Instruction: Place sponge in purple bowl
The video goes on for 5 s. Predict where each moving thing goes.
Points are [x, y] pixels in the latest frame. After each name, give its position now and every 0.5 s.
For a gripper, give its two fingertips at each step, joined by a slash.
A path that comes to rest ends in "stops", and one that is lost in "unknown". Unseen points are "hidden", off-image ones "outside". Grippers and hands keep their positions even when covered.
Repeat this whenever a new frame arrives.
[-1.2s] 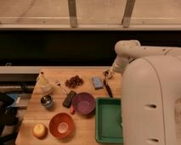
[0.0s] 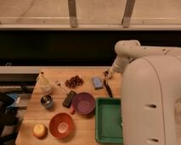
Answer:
robot's right gripper: [110, 76]/[125, 79] [110, 76]/[125, 79] [110, 77]/[125, 79] [101, 75]/[116, 75] [90, 75]/[103, 73] [89, 76]/[102, 74] [89, 81]/[102, 79] [91, 82]/[103, 81] [92, 83]/[104, 82] [95, 84]/[103, 83] [99, 82]/[100, 82]

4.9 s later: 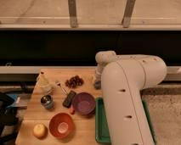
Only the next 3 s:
blue sponge: [98, 84] [95, 79] [89, 80] [86, 84] [85, 92] [85, 101] [85, 107]
robot's right gripper: [98, 83]/[100, 83] [97, 78]/[98, 78] [89, 78]/[90, 78] [86, 81]/[87, 81] [86, 82]/[87, 82] [84, 93]/[85, 93] [81, 107]/[88, 104]

